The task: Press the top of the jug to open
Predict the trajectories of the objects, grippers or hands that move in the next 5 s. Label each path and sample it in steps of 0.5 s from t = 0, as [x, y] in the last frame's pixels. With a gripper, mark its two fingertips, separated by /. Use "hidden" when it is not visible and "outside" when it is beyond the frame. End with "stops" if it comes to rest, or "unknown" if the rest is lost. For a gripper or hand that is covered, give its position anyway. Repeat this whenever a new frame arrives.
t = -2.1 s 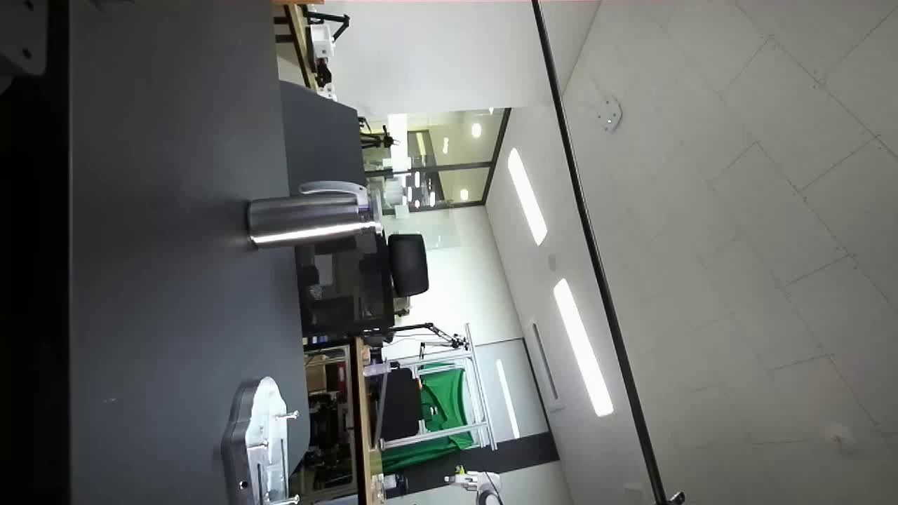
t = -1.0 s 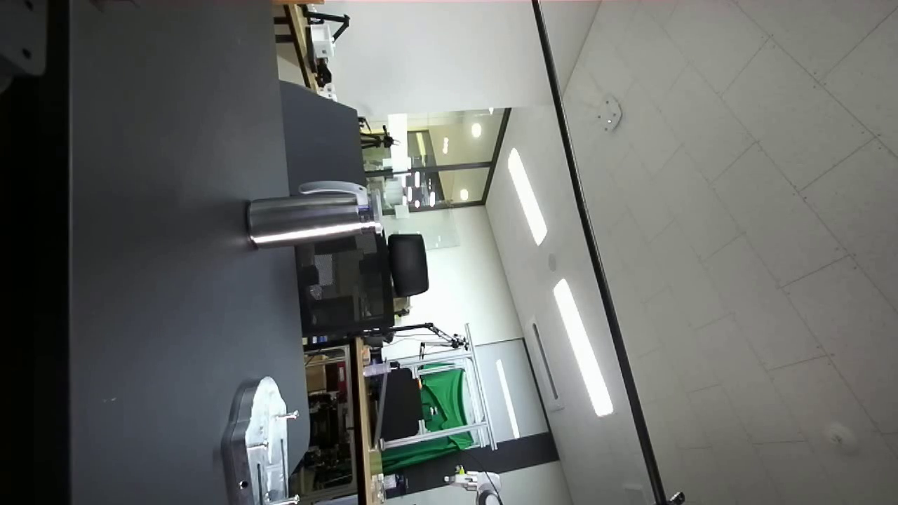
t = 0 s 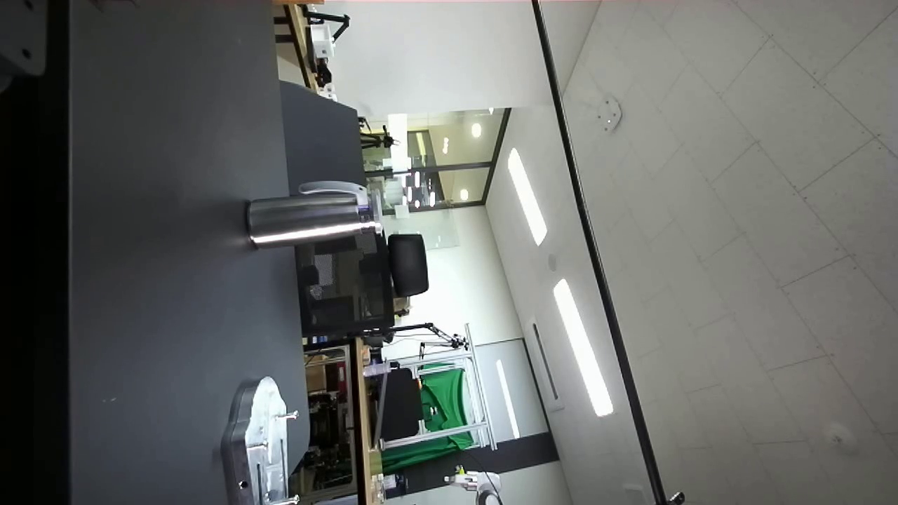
black robot gripper: outside outside [471, 25]/[490, 80] [478, 60]/[495, 112] [490, 118]/[504, 166] [490, 119]/[502, 167] [483, 132]/[496, 177] [477, 146]/[488, 188] [470, 160]/[481, 199] [455, 178]/[463, 204] [441, 196]/[444, 209]

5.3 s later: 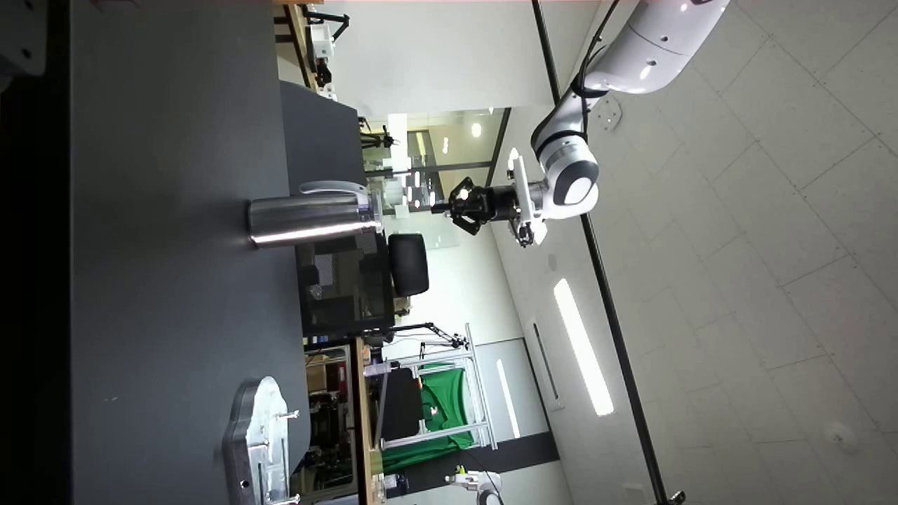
black robot gripper: [431, 208]/[432, 212] [423, 209]/[423, 213] [418, 209]/[418, 213] [418, 209]/[418, 213] [412, 211]/[412, 215] [406, 213]/[406, 218] [396, 214]/[396, 219] [391, 216]/[391, 220] [387, 217]/[387, 221] stops

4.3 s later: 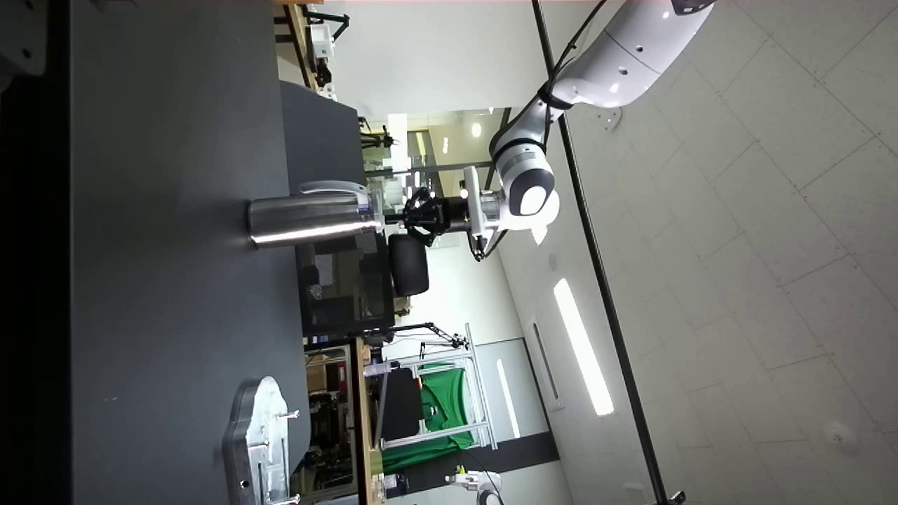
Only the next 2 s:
black robot gripper: [384, 217]/[384, 222] [383, 218]/[383, 223] [382, 219]/[382, 224] [404, 225]/[404, 230] [429, 212]/[431, 234]

